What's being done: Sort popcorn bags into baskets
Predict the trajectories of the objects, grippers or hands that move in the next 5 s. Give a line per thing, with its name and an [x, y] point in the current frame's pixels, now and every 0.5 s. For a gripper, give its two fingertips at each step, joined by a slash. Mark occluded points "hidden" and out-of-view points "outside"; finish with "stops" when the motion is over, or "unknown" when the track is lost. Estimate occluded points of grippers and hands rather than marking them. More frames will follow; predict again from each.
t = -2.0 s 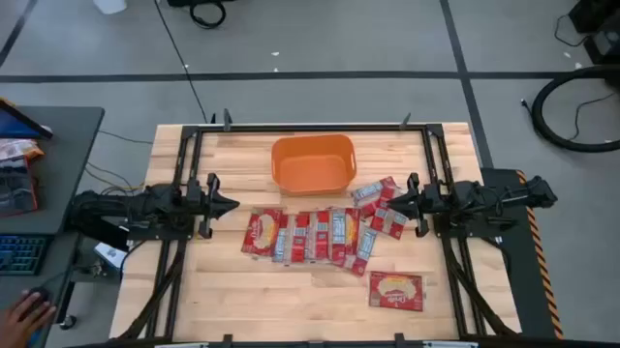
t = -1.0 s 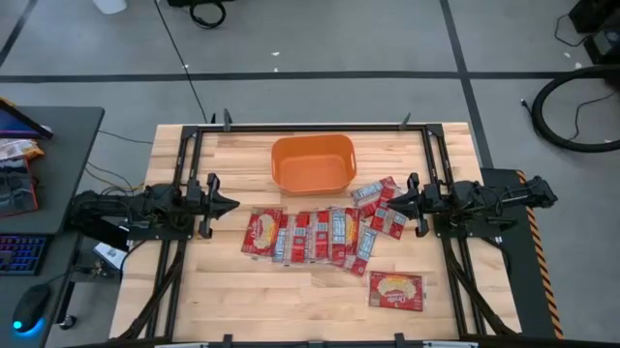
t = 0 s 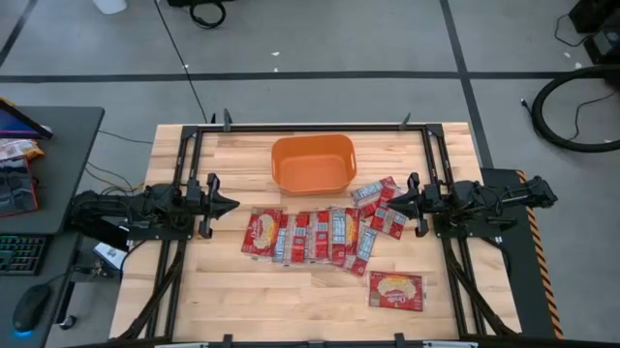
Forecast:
red popcorn bag with logo: [344, 237] [344, 237] [344, 237] [344, 237] [344, 237] [344, 237] [343, 237] [341, 235] [325, 193] [312, 161] [316, 171]
robot's left gripper: [238, 203]/[238, 205] [235, 202]/[235, 203] [225, 199]/[225, 200] [227, 193]/[227, 194] stops
robot's right gripper: [387, 204]/[386, 201] [405, 173]/[405, 169] [391, 187]/[390, 184] [360, 202]/[360, 199] [359, 226]/[356, 218] [362, 233]/[355, 224] [354, 232]/[350, 229] [357, 225]/[357, 224] [336, 191]/[336, 190] [324, 164]/[324, 164] [321, 163]/[323, 161]

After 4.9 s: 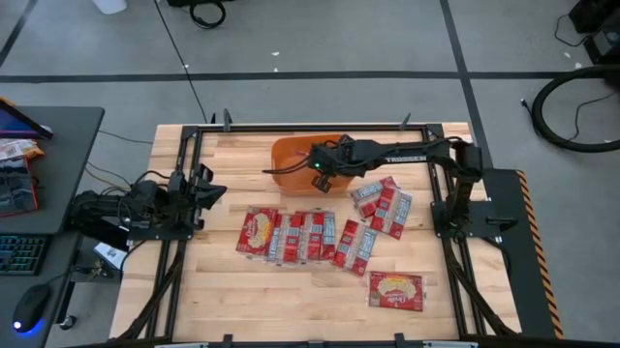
red popcorn bag with logo: [257, 231] [257, 231] [257, 231] [256, 231] [255, 230] [252, 230] [244, 228] stops
red striped popcorn bag: [284, 238] [284, 238] [284, 238] [283, 237] [282, 237] [278, 235] [267, 232] [272, 233] stops
red striped popcorn bag: [307, 236] [307, 236] [307, 236] [306, 236] [303, 235] [301, 229] [300, 195] [306, 164] [313, 167] stops
robot's right gripper: [326, 162]/[327, 161] [313, 187]/[314, 179] [324, 237]/[317, 229] [326, 238]/[319, 232] [319, 238]/[313, 233] [311, 227]/[311, 227] [310, 190]/[310, 190] [319, 163]/[319, 162] [320, 165]/[321, 161] [329, 191]/[329, 180] [377, 213]/[374, 203]

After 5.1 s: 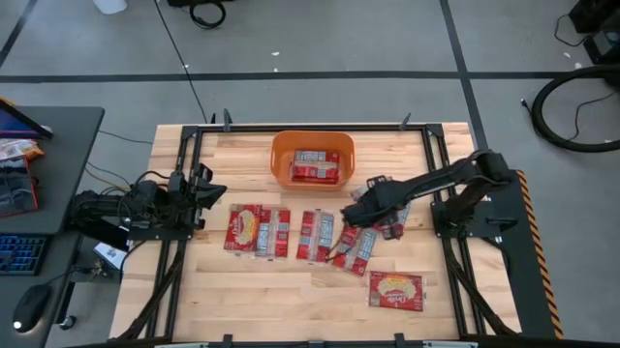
red striped popcorn bag: [355, 247] [355, 247] [355, 247] [355, 247] [356, 246] [356, 246] [356, 246] [353, 248] [340, 260] stops
red striped popcorn bag: [391, 213] [391, 213] [391, 213] [391, 210] [391, 211] [391, 211] [389, 212] [377, 217] [350, 229] stops
robot's right gripper: [385, 213]/[382, 204] [384, 222]/[378, 214] [386, 218]/[379, 212] [385, 211]/[378, 207] [398, 208]/[393, 202] [408, 208]/[404, 203] [416, 203]/[412, 198] [384, 217]/[382, 212] [350, 230]/[348, 225] [363, 246]/[356, 234] [370, 235]/[363, 224]

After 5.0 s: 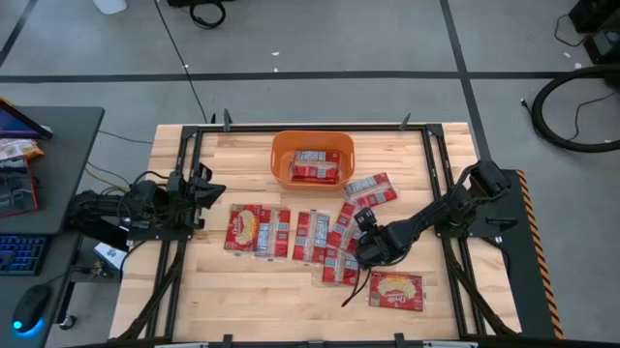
red striped popcorn bag: [350, 229] [349, 229] [344, 230] [336, 230] [322, 222] [303, 192] [310, 164] [315, 170] stops
robot's right gripper: [370, 235]/[363, 224] [364, 233]/[359, 224] [359, 234]/[359, 233] [352, 228]/[352, 228] [333, 222]/[333, 221] [319, 190]/[319, 190] [329, 163]/[329, 163] [326, 157]/[326, 156] [319, 156]/[321, 150] [301, 195]/[299, 186] [322, 251]/[316, 242]

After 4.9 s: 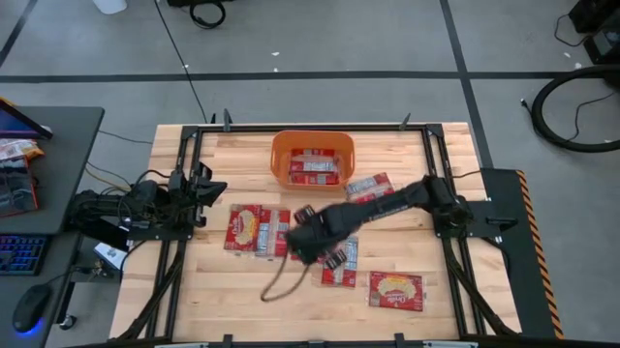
red striped popcorn bag: [370, 192] [370, 192] [370, 192] [370, 192] [369, 191] [369, 190] [369, 189] [368, 189] [347, 198] [325, 178] [309, 161]
robot's right gripper: [316, 245]/[310, 237] [352, 240]/[347, 231] [378, 212]/[376, 203] [373, 206]/[372, 194] [374, 204]/[372, 194] [373, 205]/[372, 195] [376, 203]/[375, 193] [376, 200]/[376, 199] [365, 215]/[365, 215] [317, 178]/[317, 178] [316, 166]/[317, 161]

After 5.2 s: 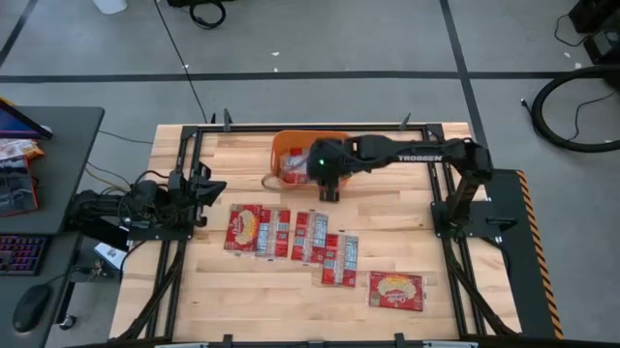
red popcorn bag with logo: [396, 291] [396, 291] [396, 291] [396, 291] [396, 291] [396, 291] [396, 290] [387, 282] [371, 267] [338, 218] [310, 173]
robot's right gripper: [316, 180]/[316, 171] [335, 237]/[330, 228] [361, 274]/[356, 263] [382, 297]/[380, 284] [396, 316]/[396, 303] [399, 311]/[400, 299] [397, 309]/[398, 297] [399, 303]/[399, 301] [381, 284]/[381, 284] [341, 227]/[341, 227] [321, 172]/[321, 171]

